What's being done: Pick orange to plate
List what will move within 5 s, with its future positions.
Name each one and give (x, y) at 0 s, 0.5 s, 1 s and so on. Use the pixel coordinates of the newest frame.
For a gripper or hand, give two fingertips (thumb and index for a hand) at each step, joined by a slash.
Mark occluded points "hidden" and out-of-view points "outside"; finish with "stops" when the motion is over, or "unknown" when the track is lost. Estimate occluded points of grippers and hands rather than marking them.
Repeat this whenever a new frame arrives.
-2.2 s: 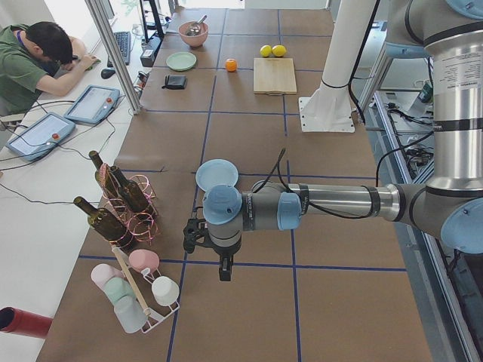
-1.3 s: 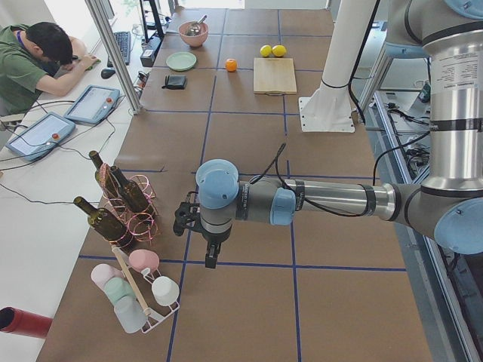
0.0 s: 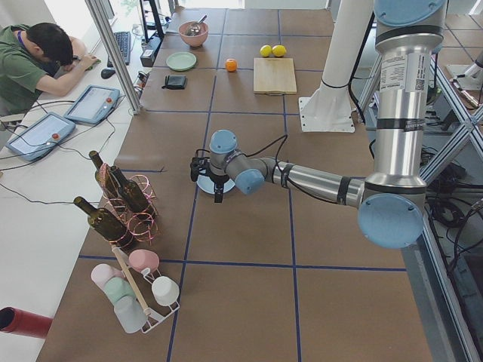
light blue plate: (217, 176) (217, 176) (217, 176) (217, 176) (217, 176) (217, 176) (216, 175) (214, 167) (206, 144) (206, 124) (218, 111)
robot's left gripper: (217, 201)/(219, 181) (214, 201)/(215, 183) (213, 203)/(214, 187) (216, 202)/(217, 187) (217, 201)/(218, 189) (217, 199)/(217, 191) (217, 194)/(217, 194) (214, 186)/(214, 185) (207, 163)/(207, 163) (213, 132)/(213, 131) (229, 118)/(229, 117)

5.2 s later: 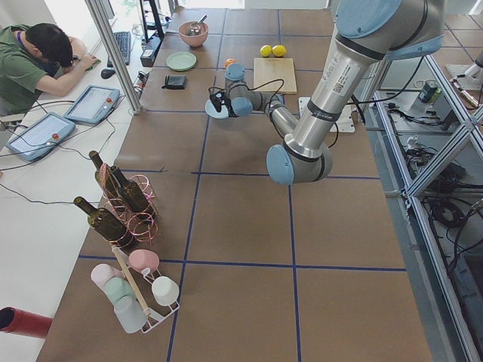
robot's left gripper: (231, 117)/(231, 117) (232, 120)/(232, 119) (231, 124)/(226, 114) (228, 121)/(223, 107) (224, 120)/(221, 106) (215, 119)/(213, 104) stops
robot's right gripper: outside outside outside (226, 9)/(226, 4) (225, 36)/(226, 30) (230, 56)/(230, 49) (229, 63)/(229, 56) (229, 66)/(229, 58) (230, 69)/(229, 61) stops

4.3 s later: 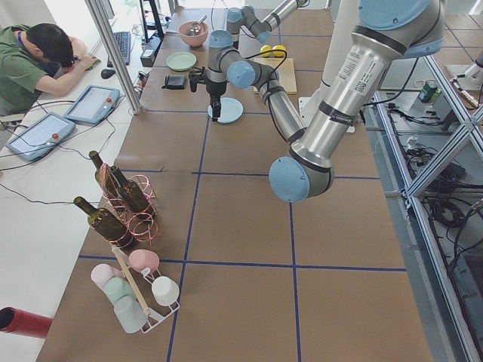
robot's left gripper: (215, 122)/(213, 107) (215, 122)/(213, 107) (214, 124)/(214, 110) (209, 137)/(212, 122) (202, 159)/(209, 144) (197, 172)/(207, 157) (199, 176)/(208, 161) (199, 177)/(208, 161) (198, 182)/(208, 166) (196, 211)/(209, 191) (210, 248)/(220, 223)
robot's right gripper: (230, 71)/(230, 63) (230, 71)/(230, 64) (225, 68)/(225, 62) (223, 75)/(225, 69) (224, 97)/(226, 90) (226, 109)/(227, 101) (225, 112)/(226, 104) (223, 111)/(225, 101) (217, 95)/(219, 86) (217, 57)/(217, 49) (219, 31)/(217, 24)

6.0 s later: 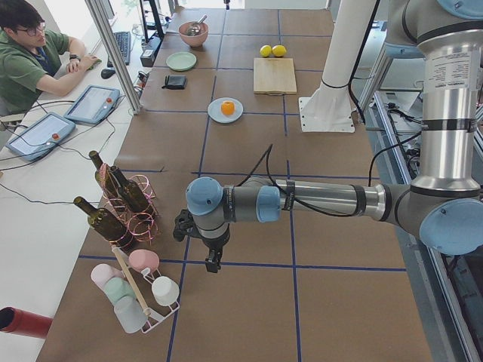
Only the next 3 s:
human hand on the left: (67, 69)/(71, 73) (67, 70)/(71, 73) (67, 70)/(71, 74) (66, 70)/(71, 74) (55, 78)/(59, 83) (50, 81)/(54, 87) (50, 81)/(54, 87)
robot's right gripper: (227, 11)/(225, 5) (231, 3)/outside outside stops

